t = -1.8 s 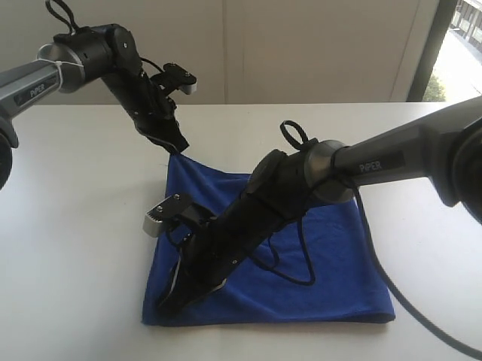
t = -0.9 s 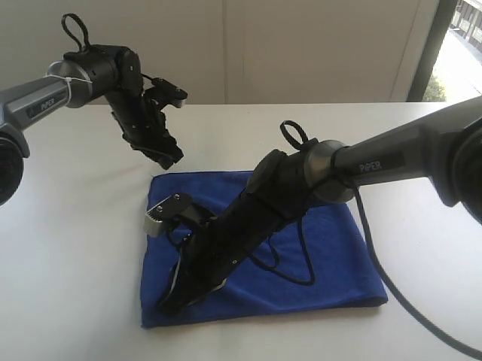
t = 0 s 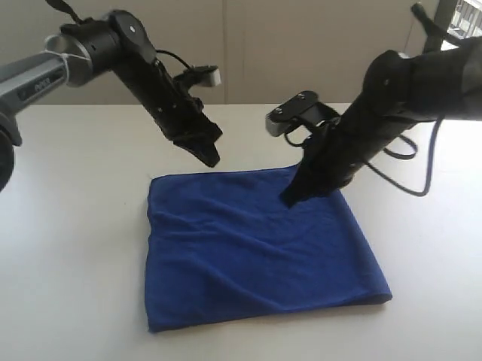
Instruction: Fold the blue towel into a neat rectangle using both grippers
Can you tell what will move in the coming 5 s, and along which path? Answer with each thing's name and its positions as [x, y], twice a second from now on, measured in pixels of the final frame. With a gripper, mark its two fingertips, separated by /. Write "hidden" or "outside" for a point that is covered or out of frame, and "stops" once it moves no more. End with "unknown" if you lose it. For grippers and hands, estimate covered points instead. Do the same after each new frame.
blue towel: [258, 247] [258, 247] [243, 248] [236, 241] [256, 245] [267, 247] [267, 247] [266, 247] [250, 235] [250, 216] [264, 208]
robot's left gripper: [224, 147]/[226, 147] [234, 211]/[235, 212] [217, 217]/[219, 218] [204, 147]/[206, 148] [136, 98]/[138, 99] [50, 80]/[53, 81] [37, 89]/[40, 90] [41, 100]/[44, 100] stops
robot's right gripper: [293, 197]/[293, 196] [348, 181]/[348, 181] [349, 173]/[349, 173] [297, 155]/[297, 155] [319, 186]/[320, 186] [366, 213]/[366, 213] [384, 234]/[385, 234] [240, 257]/[240, 257] [188, 252]/[188, 252] [211, 197]/[211, 197] [213, 148]/[213, 148]

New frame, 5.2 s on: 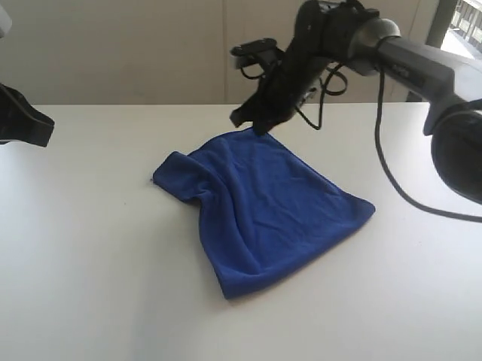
blue towel: [264, 208] [264, 208] [288, 201] [292, 199] [280, 209] [265, 220] [249, 232] stops
robot's left gripper: [40, 99]/[43, 99] [39, 95]/[42, 95] [40, 93]/[43, 93] [41, 93]/[44, 93] [49, 104]/[52, 104] [50, 101]/[53, 101] [51, 102]/[54, 102] [93, 178]/[95, 179] [138, 187]/[139, 189] [135, 195]/[135, 198] [140, 183]/[140, 186]
robot's right gripper: [257, 133]/[257, 133] [285, 176]/[285, 176] [322, 177]/[322, 177] [290, 139]/[290, 139] [285, 257]/[285, 257] [217, 288]/[217, 288] [192, 264]/[192, 264] [315, 190]/[315, 190] [345, 224]/[345, 224] [328, 226]/[328, 226] [318, 249]/[318, 249]

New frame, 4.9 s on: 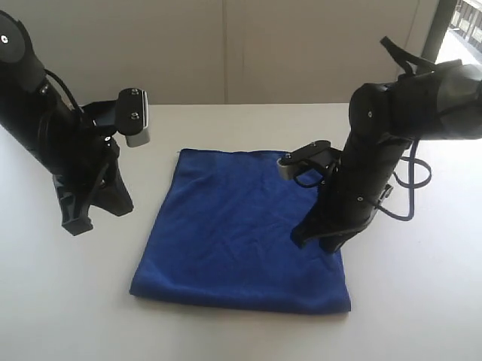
blue towel: [246, 234] [246, 234] [246, 234] [254, 228] [256, 227] [256, 227] [256, 227] [256, 227] [256, 229] [264, 247] [262, 233]
robot's left gripper: [136, 188]/[137, 190] [142, 217]/[142, 219] [144, 225]/[145, 227] [150, 220]/[151, 222] [172, 228]/[173, 242] [186, 250]/[183, 289] [181, 251]/[179, 290] [180, 256]/[178, 295] [180, 259]/[179, 283] [179, 276]/[179, 280] [176, 215]/[177, 220]
robot's right gripper: [324, 249]/[324, 249] [322, 234]/[322, 234] [324, 239]/[324, 239] [335, 210]/[335, 210] [355, 227]/[356, 223] [357, 282]/[346, 246] [362, 296]/[351, 260] [362, 307]/[351, 271] [355, 305]/[348, 278] [368, 321]/[367, 319] [361, 271]/[361, 269]

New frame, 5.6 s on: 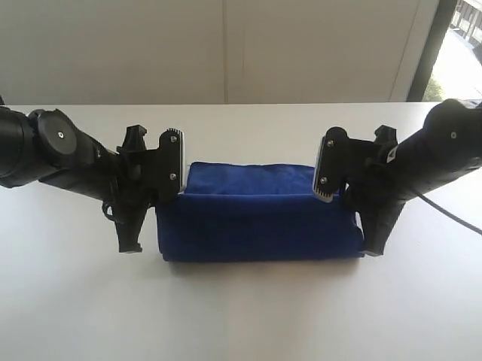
blue towel: [259, 215] [258, 209] [261, 204] [263, 201] [263, 199] stops
robot's left gripper: [169, 176]/[170, 180] [170, 161]/[171, 165] [188, 138]/[189, 141] [192, 139]/[193, 142] [193, 143]/[194, 147] [174, 98]/[191, 134] [186, 111]/[188, 112] [204, 131]/[206, 132] [184, 157]/[186, 157] [208, 179]/[210, 179] [198, 186]/[200, 187]
robot's right gripper: [346, 206]/[346, 205] [340, 199]/[340, 198] [351, 185]/[352, 184] [338, 177]/[339, 175] [334, 181]/[336, 176] [327, 180]/[344, 144] [339, 153]/[342, 151] [323, 196]/[323, 196] [318, 195]/[318, 195] [319, 207]/[319, 207] [327, 203]/[327, 203]

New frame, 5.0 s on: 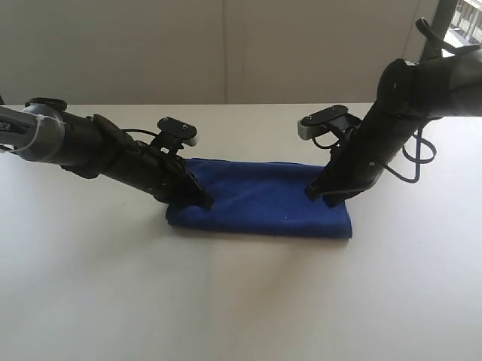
blue towel: [260, 199] [250, 200] [242, 201] stops
robot's left gripper: [199, 186]/[201, 187] [188, 189]/[190, 189] [186, 189]/[188, 189] [186, 189]/[188, 189] [186, 189]/[188, 189] [186, 189]/[188, 189] [186, 189]/[188, 189] [186, 189]/[188, 189] [186, 189]/[188, 189] [186, 188]/[188, 189] [179, 109]/[181, 110]
robot's right gripper: [326, 204]/[326, 204] [326, 192]/[326, 192] [315, 167]/[315, 167] [312, 166]/[312, 166] [307, 144]/[307, 144] [306, 171]/[306, 171] [306, 175]/[306, 175] [311, 164]/[311, 164] [310, 171]/[310, 171] [311, 169]/[311, 169] [324, 86]/[325, 86]

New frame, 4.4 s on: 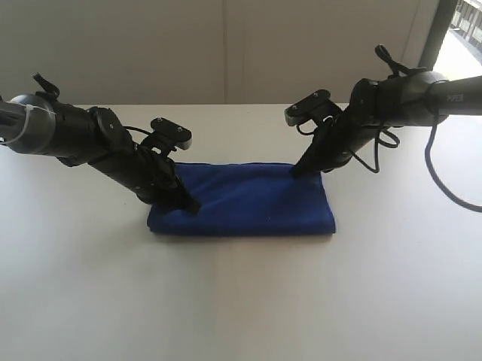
robot's left gripper: [187, 189]/[188, 190] [183, 134]/[185, 134] [33, 10]/[36, 10] outside outside outside outside outside outside stops
robot's right gripper: [311, 169]/[311, 169] [320, 100]/[320, 99] [398, 65]/[398, 65] [444, 195]/[445, 195] [454, 261]/[454, 261] [457, 254]/[457, 254] stops

